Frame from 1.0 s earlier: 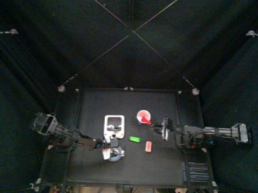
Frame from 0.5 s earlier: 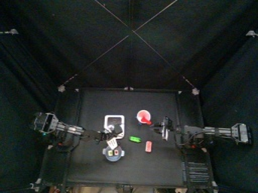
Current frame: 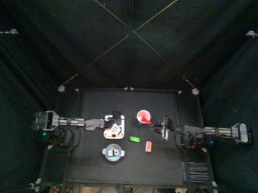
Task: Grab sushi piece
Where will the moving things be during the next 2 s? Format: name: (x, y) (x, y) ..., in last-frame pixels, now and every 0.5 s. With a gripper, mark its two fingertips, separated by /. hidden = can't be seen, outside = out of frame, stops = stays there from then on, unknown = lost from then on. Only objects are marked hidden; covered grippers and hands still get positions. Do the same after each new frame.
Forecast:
left gripper: (120, 131)/(112, 134) (119, 130)/(110, 131) (118, 130)/(110, 130) stops

